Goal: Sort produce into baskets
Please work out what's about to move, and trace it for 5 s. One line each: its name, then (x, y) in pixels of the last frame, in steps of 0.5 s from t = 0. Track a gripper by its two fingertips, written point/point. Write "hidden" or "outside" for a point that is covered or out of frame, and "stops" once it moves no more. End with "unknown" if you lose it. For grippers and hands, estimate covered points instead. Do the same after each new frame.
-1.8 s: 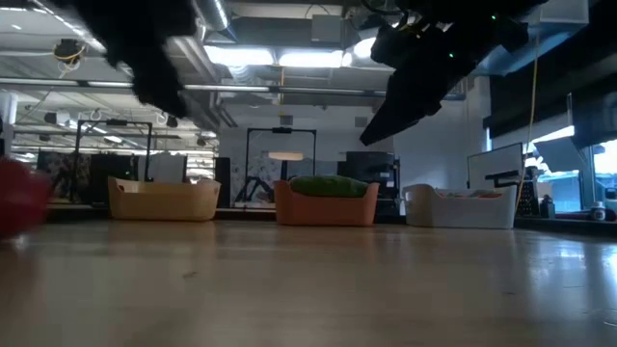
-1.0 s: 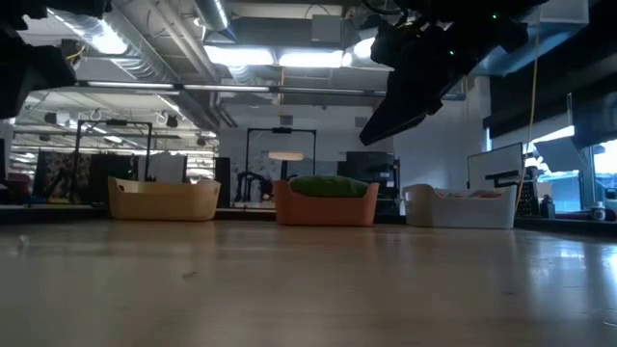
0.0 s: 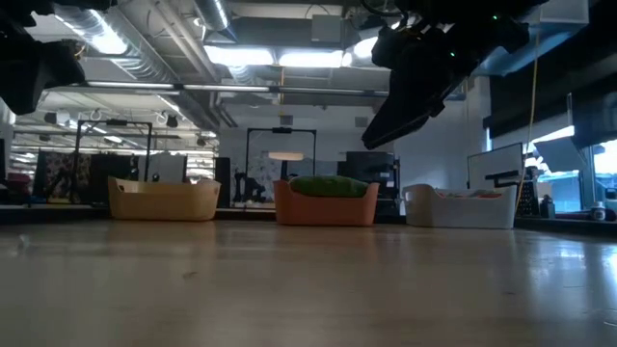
robot's left gripper: (20, 108)/outside (41, 114)/outside (77, 100)/outside (66, 87)/outside outside outside outside outside outside outside (118, 115)/(103, 100)
robot's right gripper: (366, 141)/(369, 149) (366, 141)/(369, 148) (376, 157)/(377, 161) (375, 156)/(376, 160) (375, 156)/(376, 160) (376, 157)/(377, 160) (372, 155)/(373, 156) (372, 155)/(372, 156) (371, 154)/(372, 155) stops

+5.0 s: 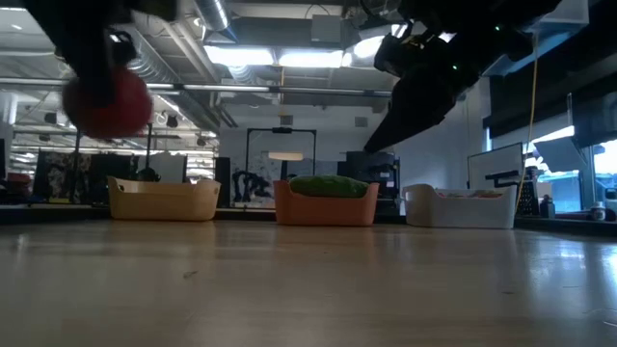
red apple: (107, 100) (170, 190) (175, 204) (184, 205) (172, 204) (189, 205) (206, 205) (234, 206) (253, 208) (288, 190) (343, 161)
robot's left gripper: (118, 115)/(103, 100) (173, 192)/(166, 194) (180, 217)/(167, 224) (182, 178)/(168, 174) (120, 174)/(101, 175) (150, 196)/(148, 198) (164, 203)/(169, 205) (176, 199)/(184, 202) (176, 199)/(184, 202) stops
robot's right gripper: (367, 151)/(368, 153) (367, 174)/(368, 172) (363, 170)/(365, 170) (357, 163)/(359, 164) (316, 101)/(320, 119) (234, 111)/(251, 131) (189, 143)/(214, 160) (201, 182)/(226, 198) (223, 206)/(244, 213) (255, 198)/(270, 201) (321, 157)/(328, 153)

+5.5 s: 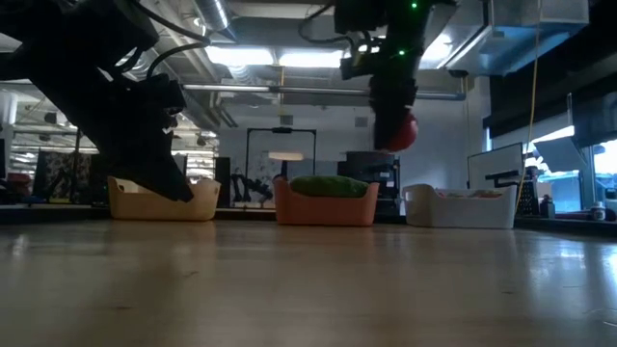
red apple: (397, 131) (434, 156) (459, 176) (460, 184) (456, 184) (452, 186) (447, 192) (443, 204) stops
robot's left gripper: (178, 198)/(188, 198) (178, 199)/(189, 198) (180, 197)/(192, 195) (181, 197)/(192, 195) (181, 196)/(192, 195) (181, 197)/(192, 195) (181, 197)/(192, 195) (181, 197)/(192, 195) (182, 197)/(194, 195) (184, 195)/(194, 195) (202, 181)/(207, 182)
robot's right gripper: (379, 146)/(381, 138) (419, 157)/(427, 149) (436, 188)/(451, 180) (440, 195)/(455, 187) (432, 192)/(449, 186) (430, 194)/(452, 185) (431, 170)/(452, 162) (451, 182)/(472, 172) (453, 184)/(474, 175) (456, 141)/(473, 148) (502, 117)/(506, 142)

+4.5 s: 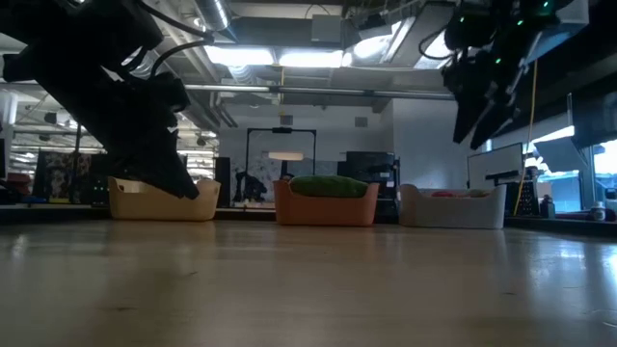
green lime: hidden hidden hidden hidden hidden hidden hidden hidden hidden (512, 167) (443, 126)
robot's left gripper: (184, 195)/(194, 195) (202, 181)/(207, 182) (204, 181)/(207, 183) (205, 180)/(206, 184) (206, 179)/(205, 185) (206, 179)/(205, 186) (205, 179)/(205, 186) (206, 179)/(203, 187) (212, 172)/(209, 180) (249, 120)/(247, 125) (273, 63)/(265, 70)
robot's right gripper: (456, 141)/(473, 148) (502, 117)/(506, 142) (612, 83)/(606, 131) outside outside outside outside outside outside (561, 157)/(555, 169) (404, 136)/(406, 146)

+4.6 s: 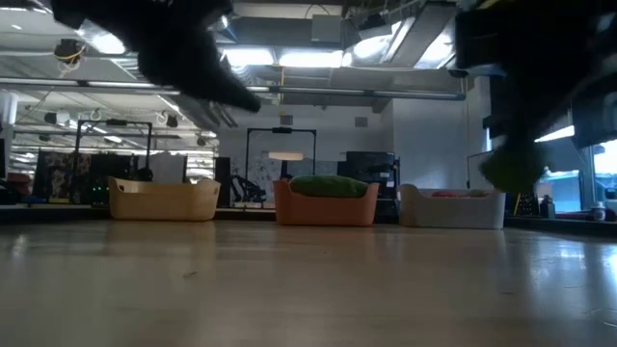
green lime: (512, 167) (425, 116) (338, 65) (296, 37) (285, 30) (280, 38) (278, 54) (275, 70) (252, 96) (223, 124) (195, 152)
robot's left gripper: (257, 105)/(255, 109) (273, 60)/(263, 69) (280, 43)/(274, 48) (286, 24)/(284, 25) (287, 21)/(287, 18) (286, 22)/(286, 19) (285, 26)/(286, 21) (279, 63)/(283, 58) (248, 109)/(260, 111) (216, 124)/(230, 129) (189, 147)/(205, 150)
robot's right gripper: (517, 152)/(515, 163) (380, 121)/(382, 132) (321, 37)/(321, 56) (301, 15)/(302, 37) (292, 16)/(293, 39) (288, 15)/(288, 38) (332, 51)/(333, 86) (428, 191)/(435, 195) (438, 225)/(445, 222) (434, 227)/(441, 224) (424, 222)/(432, 221)

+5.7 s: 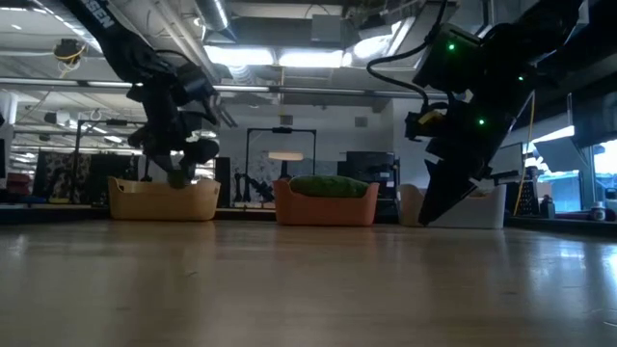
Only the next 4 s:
robot's left gripper: (173, 173)/(191, 178) (187, 157)/(206, 162) (240, 115)/(244, 113) (250, 82)/(250, 82) (241, 89)/(241, 89) (228, 81)/(228, 81) (193, 67)/(193, 66) (169, 74)/(169, 74) (160, 84)/(160, 84)
robot's right gripper: (423, 222)/(431, 220) (417, 218)/(425, 216) (398, 194)/(400, 196) (412, 140)/(411, 142) (451, 114)/(449, 116) (480, 111)/(478, 114) (484, 107)/(482, 110) stops

